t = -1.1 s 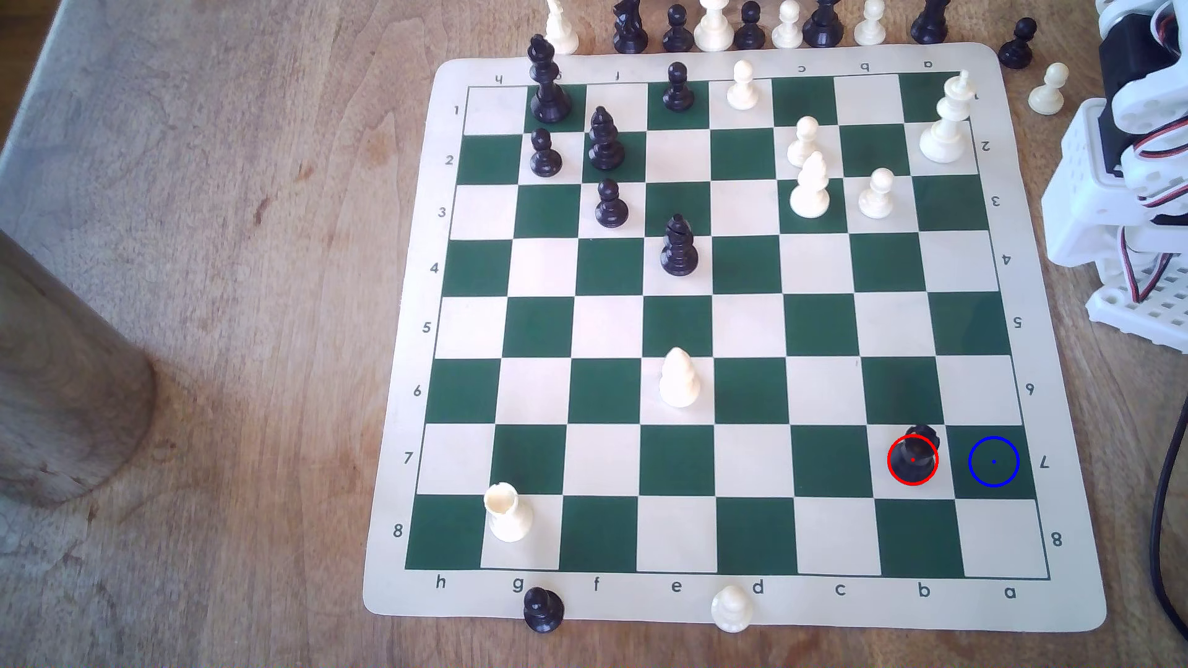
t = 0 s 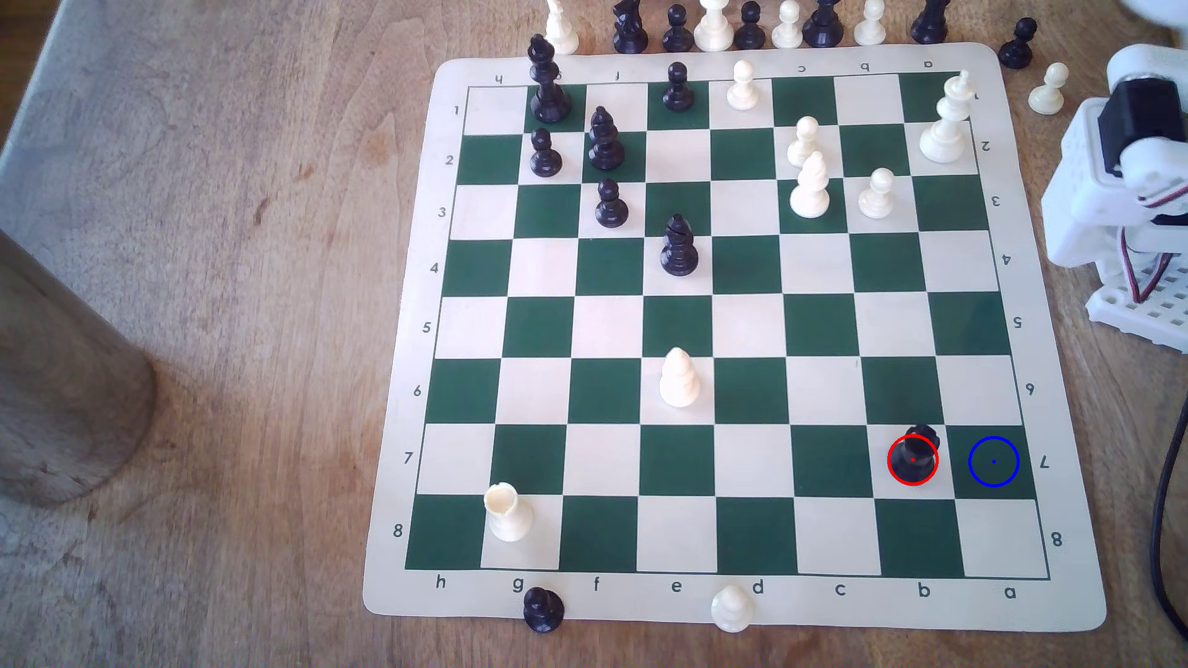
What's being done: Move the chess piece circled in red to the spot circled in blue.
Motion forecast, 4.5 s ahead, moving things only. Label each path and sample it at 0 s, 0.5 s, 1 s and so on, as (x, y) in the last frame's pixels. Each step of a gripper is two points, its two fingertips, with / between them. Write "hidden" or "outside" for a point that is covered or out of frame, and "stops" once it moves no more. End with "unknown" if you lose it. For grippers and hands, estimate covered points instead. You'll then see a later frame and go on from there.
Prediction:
black chess piece: (913, 455) (913, 455) (913, 455) (913, 455) (913, 455) (913, 455) (909, 453) (916, 442) (970, 409) (999, 429)
gripper: outside (906, 130)/(894, 105) (968, 265)/(938, 219) (972, 355)/(942, 317) (973, 422)/(948, 393) (936, 443)/(908, 405) (914, 451)/(893, 421) (894, 437)/(885, 422) (982, 406)/(969, 392) (1003, 432)/(990, 418)

